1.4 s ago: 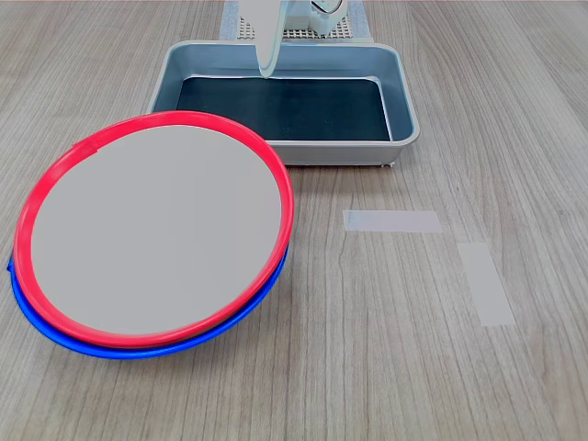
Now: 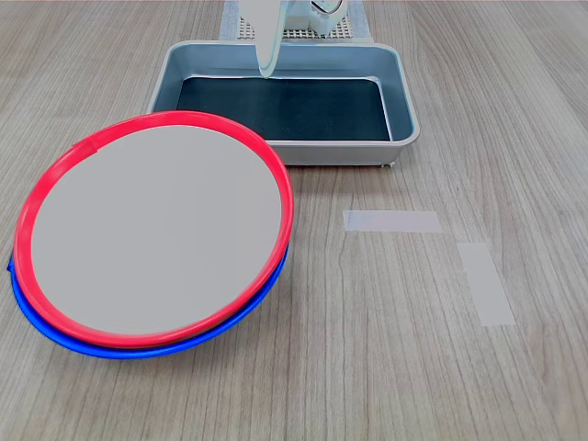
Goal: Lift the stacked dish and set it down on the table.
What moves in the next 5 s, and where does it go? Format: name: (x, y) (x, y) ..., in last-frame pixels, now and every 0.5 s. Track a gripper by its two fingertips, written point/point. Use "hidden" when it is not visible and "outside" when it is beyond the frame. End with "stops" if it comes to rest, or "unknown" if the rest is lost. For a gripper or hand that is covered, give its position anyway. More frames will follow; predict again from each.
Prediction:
white bowl with red rim: (153, 230) (153, 230) (153, 230) (152, 231) (144, 237) (140, 243) (158, 210) (250, 87) (462, 43) (463, 155) (451, 209)
white robot gripper: (264, 70)/(266, 76) (231, 52)/(237, 60) (167, 78)/(181, 80) (160, 138)/(174, 129) (156, 157)/(169, 149) (157, 162)/(168, 156) (155, 140)/(167, 136) outside outside (385, 85)/(370, 88) (384, 124)/(369, 124)

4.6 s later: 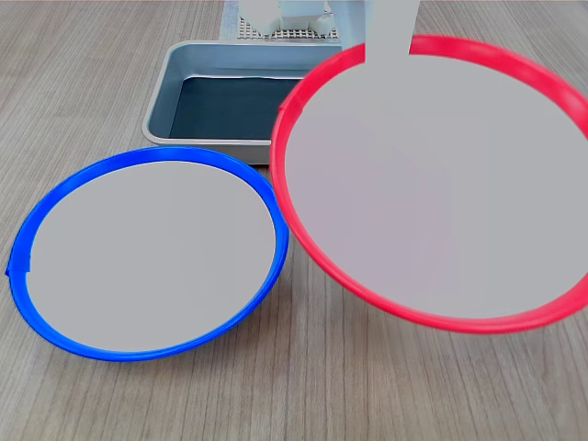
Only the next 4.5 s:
white bowl with red rim: (451, 185) (451, 216) (454, 236) (451, 245) (443, 251) (439, 250) stops
white robot gripper: (385, 85)/(370, 88) (384, 134)/(369, 133) (386, 163)/(369, 158) (384, 173)/(367, 167) (378, 173)/(362, 169) (349, 130)/(342, 132) (266, 37)/(269, 42) (274, 68)/(276, 74) stops

